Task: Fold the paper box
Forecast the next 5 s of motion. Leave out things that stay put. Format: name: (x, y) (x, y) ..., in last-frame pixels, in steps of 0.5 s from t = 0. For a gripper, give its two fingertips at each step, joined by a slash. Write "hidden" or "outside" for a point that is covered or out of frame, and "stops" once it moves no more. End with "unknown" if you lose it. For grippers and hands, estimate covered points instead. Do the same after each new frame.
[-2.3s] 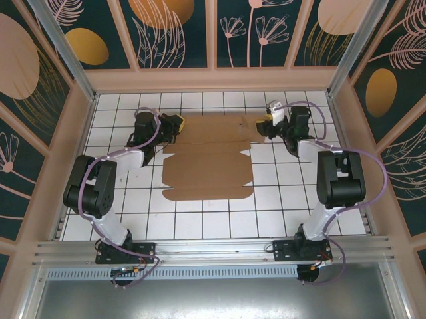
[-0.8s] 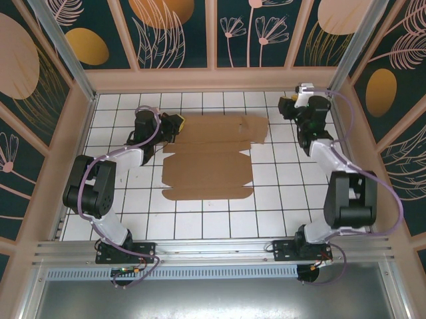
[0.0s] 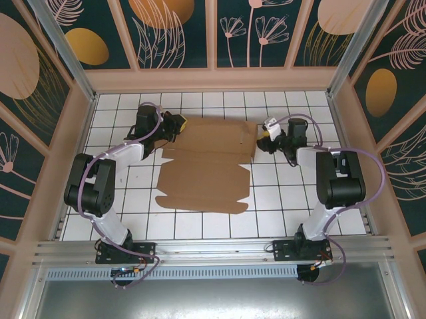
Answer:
brown cardboard box blank: (206, 164) (203, 169) (202, 171) (203, 169) (203, 167) (203, 165) (203, 161) (205, 156) (206, 153) stops
robot's right gripper: (256, 139)/(262, 134) (243, 144)/(249, 137) (242, 145)/(249, 137) (243, 146)/(250, 137) (244, 143)/(248, 138) (239, 143)/(247, 134) (238, 136)/(247, 128) (237, 133)/(246, 125) (236, 127)/(242, 122) (235, 127)/(242, 121) (234, 121)/(238, 118)

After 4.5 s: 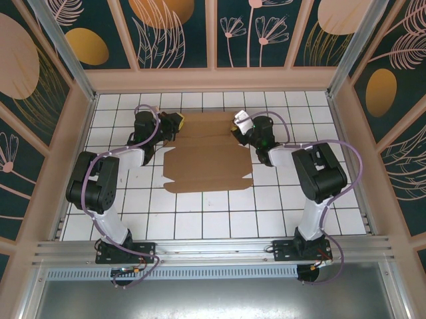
brown cardboard box blank: (206, 152) (206, 151) (203, 156) (201, 160) (202, 163) (204, 167) (206, 171) (207, 175) stops
robot's left gripper: (184, 118)/(184, 118) (182, 117)/(182, 117) (178, 125)/(178, 125) (174, 129)/(174, 129) (173, 129)/(173, 128) (173, 128)/(173, 128) (180, 132)/(180, 132) (184, 136)/(184, 136) (183, 139)/(183, 139) stops
robot's right gripper: (235, 127)/(242, 121) (234, 121)/(238, 118) (232, 128)/(235, 126) (231, 127)/(233, 127) (230, 124)/(232, 124) (229, 124)/(231, 124) (229, 137)/(247, 133) (231, 146)/(250, 138) (243, 154)/(259, 148) (236, 147)/(243, 144) (238, 150)/(245, 148)

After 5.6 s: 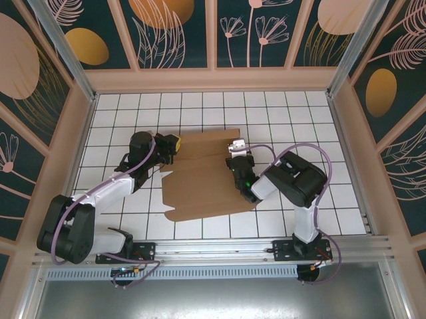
brown cardboard box blank: (207, 175) (208, 176) (208, 176) (209, 175) (210, 174) (210, 172) (211, 169) (212, 169) (213, 169) (218, 167) (221, 166)
robot's left gripper: (180, 139)/(180, 139) (181, 140)/(181, 140) (181, 138)/(181, 138) (183, 139)/(183, 139) (182, 139)/(182, 139) (182, 139)/(182, 139) (182, 138)/(182, 138) (182, 138)/(182, 138) (184, 136)/(184, 136) (197, 130)/(197, 130) (203, 130)/(203, 130)
robot's right gripper: (238, 145)/(240, 145) (229, 154)/(247, 148) (249, 141)/(267, 137) (239, 137)/(252, 136) (246, 150)/(262, 147) (240, 142)/(252, 138) (241, 134)/(242, 133) (233, 135)/(249, 130) (245, 137)/(261, 132) (229, 133)/(236, 137) (220, 129)/(222, 136)

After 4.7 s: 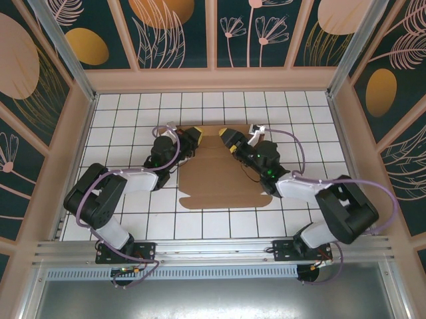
brown cardboard box blank: (220, 166) (222, 166) (223, 166) (228, 167) (232, 169) (232, 169) (231, 170) (230, 170) (229, 170) (230, 169) (229, 167)
robot's left gripper: (202, 130)/(202, 130) (203, 131)/(203, 130) (204, 133)/(204, 128) (187, 144)/(196, 137) (177, 131)/(189, 127) (186, 140)/(196, 136) (191, 140)/(200, 135) (197, 140)/(202, 136) (198, 140)/(203, 136) (181, 143)/(189, 140) (180, 158)/(189, 154)
robot's right gripper: (221, 131)/(226, 138) (220, 129)/(222, 134) (223, 132)/(223, 133) (233, 133)/(233, 133) (233, 136)/(233, 137) (231, 138)/(231, 138) (231, 138)/(231, 138) (229, 138)/(229, 138) (229, 138)/(229, 138) (229, 137)/(230, 137) (233, 132)/(233, 132)

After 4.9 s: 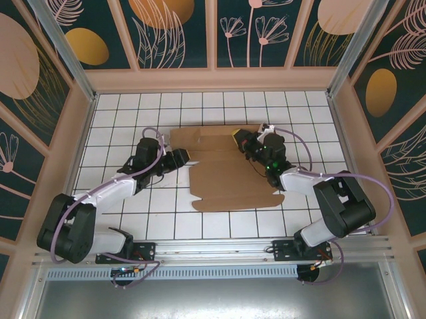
brown cardboard box blank: (229, 167) (228, 165) (226, 163) (224, 162) (221, 161) (221, 161) (221, 162) (224, 164) stops
robot's left gripper: (180, 159)/(188, 155) (181, 155)/(192, 151) (184, 159)/(195, 156) (186, 150)/(193, 148) (180, 150)/(187, 148) (184, 145)/(185, 145) (184, 148)/(191, 145) (181, 147)/(188, 145) (183, 150)/(191, 146) stops

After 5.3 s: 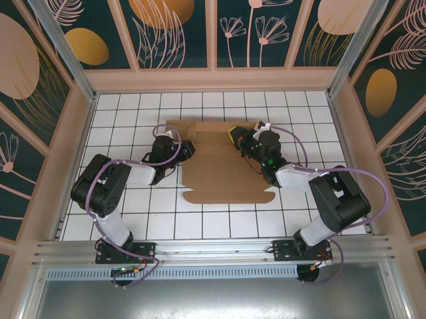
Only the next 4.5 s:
robot's left gripper: (184, 149)/(192, 146) (187, 149)/(194, 145) (193, 148)/(201, 144) (198, 148)/(205, 144) (199, 147)/(207, 144) (200, 147)/(209, 144) (192, 152)/(201, 149) (184, 145)/(191, 143) (186, 136)/(193, 133) (193, 135)/(198, 131)

